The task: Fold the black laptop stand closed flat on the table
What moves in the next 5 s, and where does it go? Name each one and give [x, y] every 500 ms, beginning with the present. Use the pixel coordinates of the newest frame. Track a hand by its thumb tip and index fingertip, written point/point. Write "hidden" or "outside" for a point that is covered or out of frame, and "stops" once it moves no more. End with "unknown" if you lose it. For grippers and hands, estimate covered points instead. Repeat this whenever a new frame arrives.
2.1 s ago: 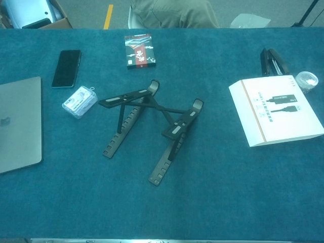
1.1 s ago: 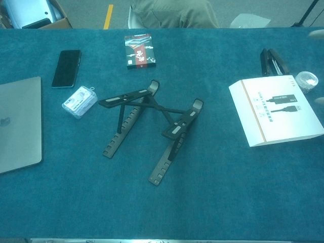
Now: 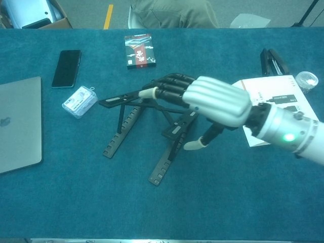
black laptop stand: [153, 120] [153, 120] [153, 113] [156, 103] [160, 96] stops
left robot hand: outside outside outside outside [25, 102]/[51, 73] [48, 107]/[76, 82] [76, 112]/[107, 92] [81, 111]/[111, 93] [58, 109]/[88, 89] [32, 109]/[61, 87] [22, 111]/[52, 88]
right robot hand: [185, 147]/[140, 94] [168, 141]/[126, 105] [168, 114]/[129, 77] [183, 88]/[149, 44] [201, 72]/[172, 24] [212, 66]/[186, 16] [222, 61]/[199, 9] [228, 60]/[206, 3] [216, 82]/[187, 19] [195, 115]/[160, 60] [188, 134]/[156, 89]

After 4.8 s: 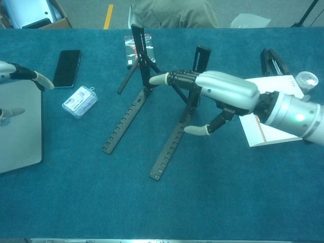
left robot hand: [23, 110]/[53, 88] [21, 111]/[50, 89] [21, 110]/[50, 88] [14, 108]/[43, 85] [9, 109]/[38, 85] [6, 109]/[36, 85] [5, 109]/[35, 84] [3, 107]/[32, 82] [3, 103]/[32, 78] [7, 101]/[34, 77] [14, 104]/[40, 80]
right robot hand: [185, 129]/[151, 81] [191, 139]/[161, 97] [193, 137]/[165, 96] [165, 131]/[134, 87] [140, 122]/[111, 79] [133, 116]/[109, 75] [141, 113]/[120, 75] [143, 111]/[120, 71] [152, 99]/[124, 46] [178, 77]/[149, 9] [214, 75]/[192, 12]

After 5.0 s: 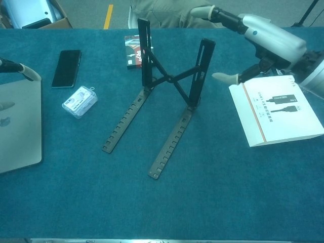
black laptop stand: [164, 93] [164, 93] [157, 105] [152, 119] [151, 126] stops
small clear plastic box: [80, 102] [80, 102] [80, 102] [80, 102] [80, 102] [80, 102] [80, 102] [80, 102] [89, 96] [95, 91] [95, 91]
left robot hand: [14, 104]/[40, 80] [11, 105]/[37, 81] [11, 104]/[37, 80] [15, 101]/[42, 77] [31, 105]/[56, 84] [48, 118]/[68, 103] [56, 127]/[67, 114] [47, 131]/[55, 118] [72, 126]/[81, 109] [80, 116]/[94, 92] [56, 114]/[81, 85]
right robot hand: [214, 75]/[192, 12] [209, 93]/[184, 34] [204, 121]/[171, 60] [203, 130]/[166, 71] [212, 127]/[175, 71] [223, 127]/[186, 73] [228, 127]/[192, 73] [227, 129]/[191, 74] [231, 126]/[197, 69] [230, 125]/[197, 68] [226, 128]/[190, 75]

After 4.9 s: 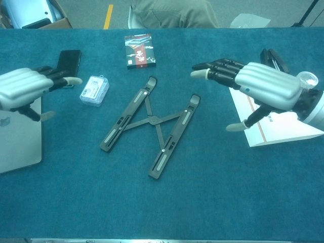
left robot hand: [54, 113]/[81, 82] [68, 114]/[79, 106] [67, 120]/[84, 108] [73, 123]/[101, 97] [91, 123]/[122, 96] [106, 124]/[139, 101] [107, 123]/[140, 102] [105, 122]/[137, 100] stops
right robot hand: [227, 128]/[192, 74] [216, 128]/[177, 82] [210, 127]/[170, 85] [210, 125]/[170, 82] [208, 125]/[167, 85] [203, 129]/[160, 96] [196, 134]/[152, 106] [195, 137]/[151, 114] [192, 137]/[150, 115] [187, 134]/[146, 111] [184, 130]/[142, 106]

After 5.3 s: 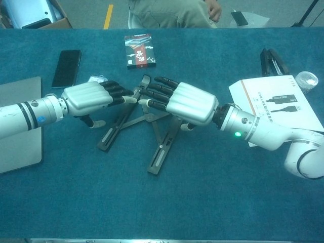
black laptop stand: [148, 124] [143, 121] [141, 121] [140, 122] [139, 123] [138, 125] stops
left robot hand: [104, 123]/[136, 101] [104, 124]/[135, 101] [105, 124]/[136, 101] [106, 125]/[137, 102] [106, 127]/[136, 103] [108, 129]/[138, 104] [108, 130]/[137, 105] [98, 121]/[128, 93] [83, 106]/[114, 73] [67, 93]/[94, 53] [61, 91]/[87, 51]
right robot hand: [182, 127]/[140, 102] [176, 124]/[134, 99] [173, 123]/[130, 99] [170, 122]/[127, 98] [168, 121]/[125, 98] [166, 120]/[123, 97] [164, 120]/[120, 97] [163, 123]/[119, 94] [162, 125]/[118, 90] [160, 125]/[112, 96] [160, 136]/[109, 119]

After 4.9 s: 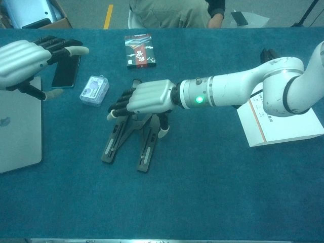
left robot hand: [62, 91]/[88, 51] [58, 92]/[83, 51] [57, 91]/[81, 50] [56, 91]/[80, 50] [57, 91]/[81, 50] [58, 92]/[81, 51] [59, 93]/[83, 52] stops
right robot hand: [160, 136]/[108, 118] [160, 138]/[111, 125] [160, 139]/[110, 126] [159, 139]/[109, 126] [158, 139]/[108, 125] [157, 139]/[107, 125] [156, 138]/[107, 124] [156, 138]/[107, 123] [153, 138]/[106, 122] [156, 134]/[110, 119] [158, 132]/[113, 118]

